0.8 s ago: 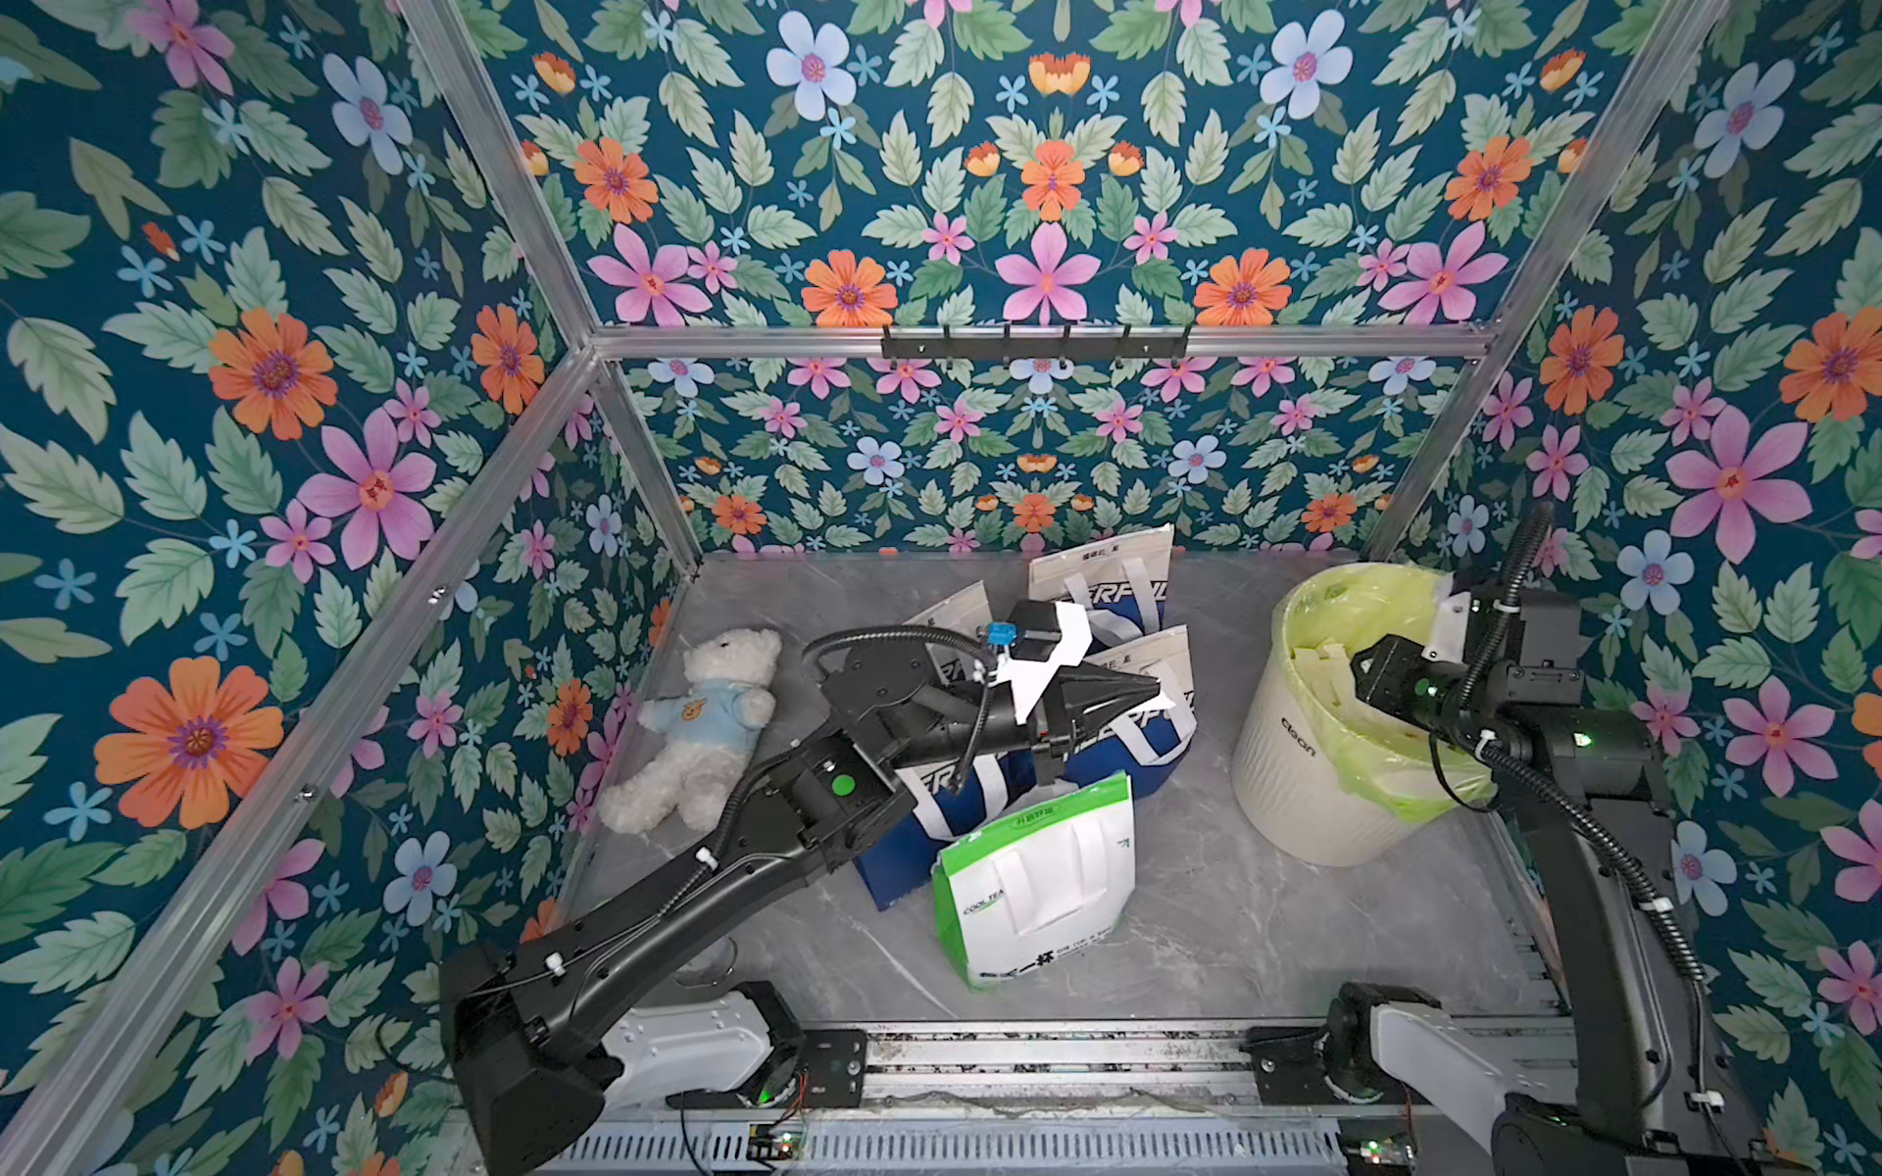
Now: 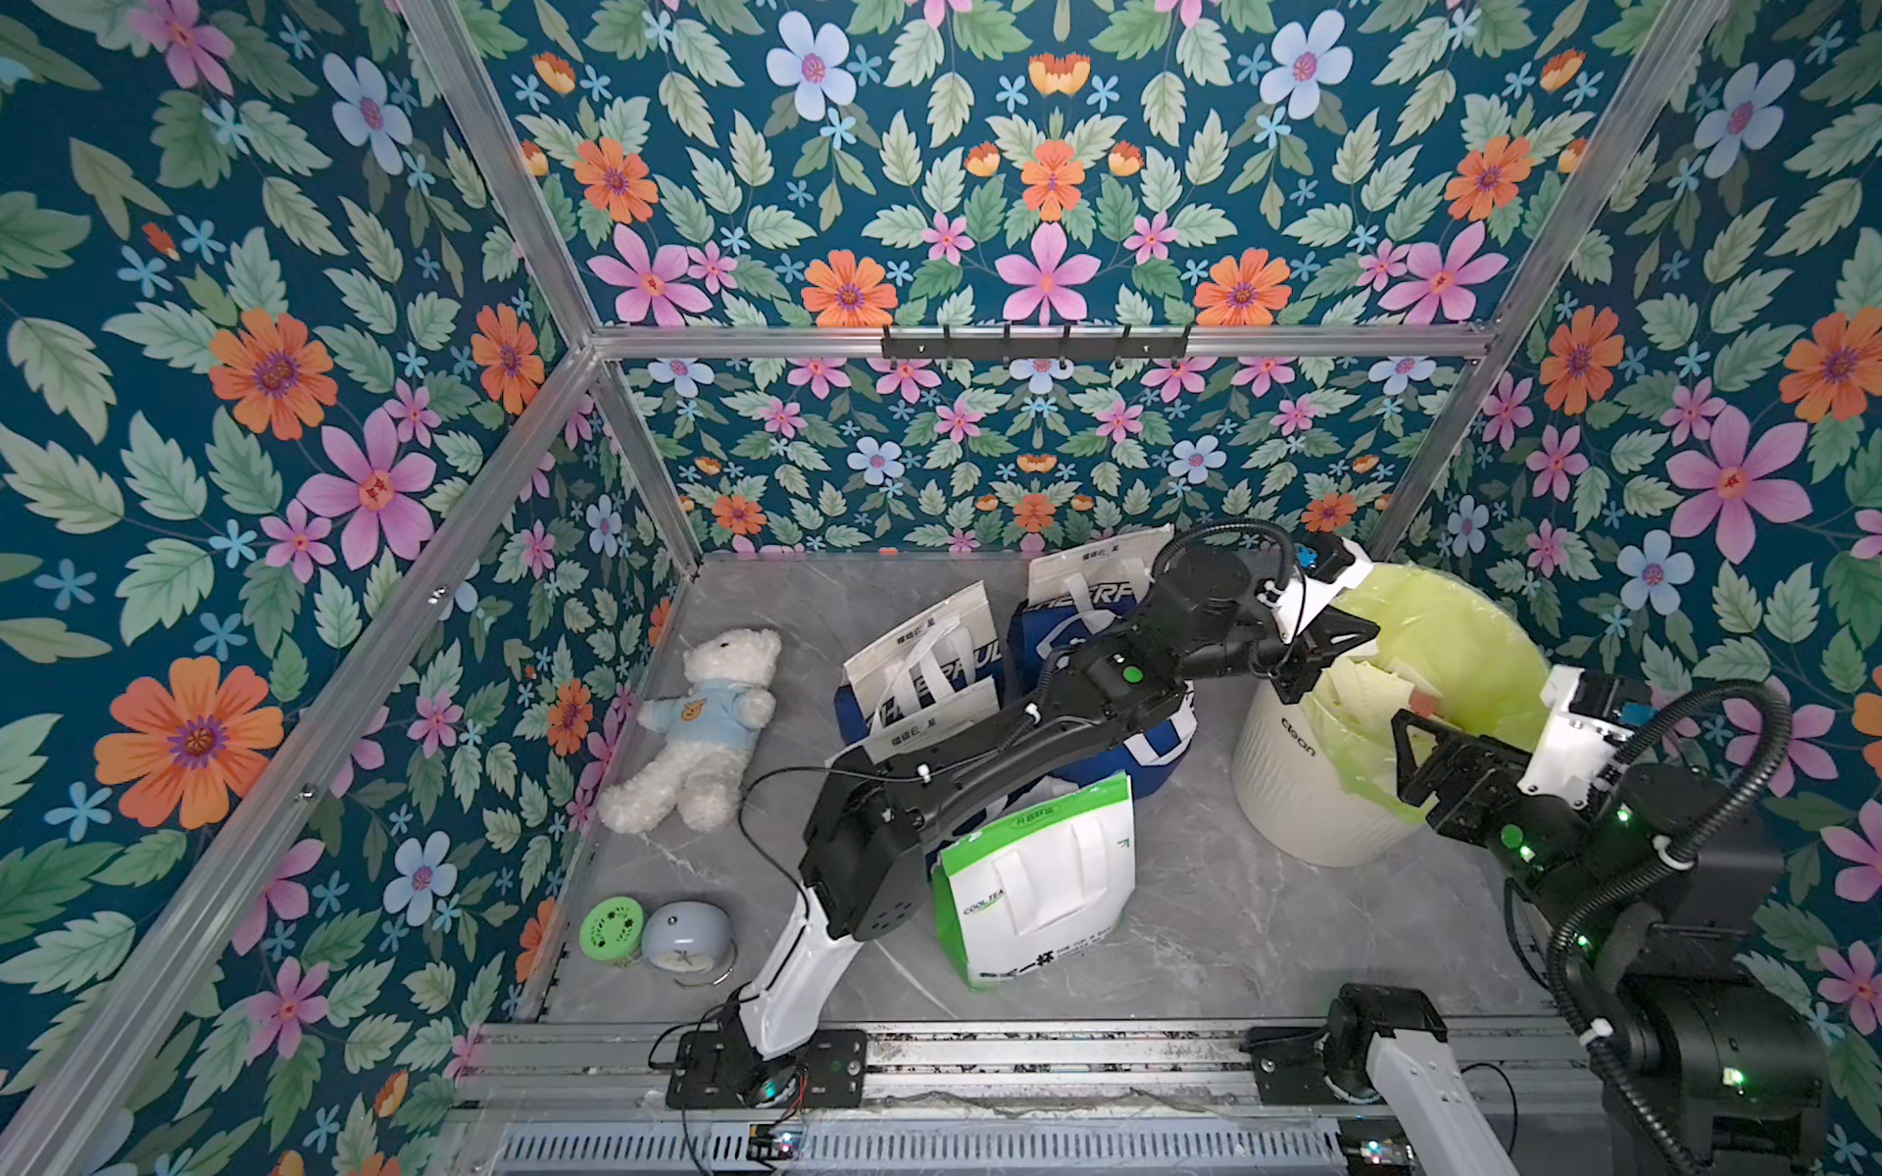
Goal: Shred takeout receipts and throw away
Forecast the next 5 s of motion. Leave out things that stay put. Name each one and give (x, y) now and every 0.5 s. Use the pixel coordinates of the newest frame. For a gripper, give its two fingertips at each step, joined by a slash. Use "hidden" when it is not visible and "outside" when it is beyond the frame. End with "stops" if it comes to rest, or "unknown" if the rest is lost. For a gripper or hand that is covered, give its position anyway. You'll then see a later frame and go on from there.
cream trash bin with yellow-green liner: (1373, 714) (1373, 714) (1377, 712) (1381, 695) (1385, 665) (1382, 597) stops
robot's left gripper: (1375, 626)/(1375, 627) (1373, 630)/(1413, 690) (1318, 541)/(1370, 626) (981, 567)/(1066, 627) (701, 639)/(812, 637) (654, 579)/(757, 570) (656, 687)/(739, 654) (698, 771)/(774, 745) (714, 754)/(786, 733) (733, 739)/(805, 725) (736, 719)/(808, 706)
robot's right gripper: (1398, 714)/(1472, 738) (1389, 738)/(1461, 759) (1354, 741)/(1414, 762) (1340, 780)/(1393, 820) (1318, 708)/(1369, 743) (1285, 598)/(1333, 618) (1251, 712)/(1311, 715) (1244, 728)/(1315, 736) (1244, 737)/(1314, 740) (1260, 717)/(1331, 727) (1260, 716)/(1330, 726)

